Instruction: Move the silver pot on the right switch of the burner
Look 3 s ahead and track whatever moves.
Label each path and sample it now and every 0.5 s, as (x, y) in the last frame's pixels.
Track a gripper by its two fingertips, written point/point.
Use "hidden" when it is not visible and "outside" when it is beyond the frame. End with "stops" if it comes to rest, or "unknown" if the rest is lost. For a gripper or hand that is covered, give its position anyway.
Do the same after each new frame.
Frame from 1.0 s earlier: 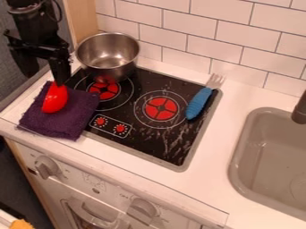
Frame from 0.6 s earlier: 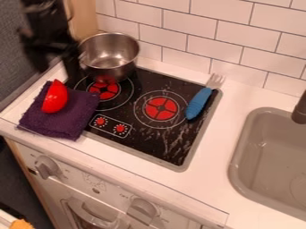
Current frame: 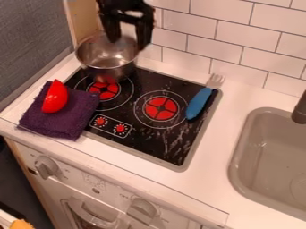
silver pot: (108, 57) (107, 57) (106, 57) (104, 62) (108, 83) (128, 108) (142, 117)
black robot gripper: (113, 42)/(142, 50) (120, 58)/(143, 66) (124, 66)/(136, 72) (124, 72)/(132, 76) (128, 95)/(135, 99) (148, 127)/(155, 133) (161, 139)/(166, 145)

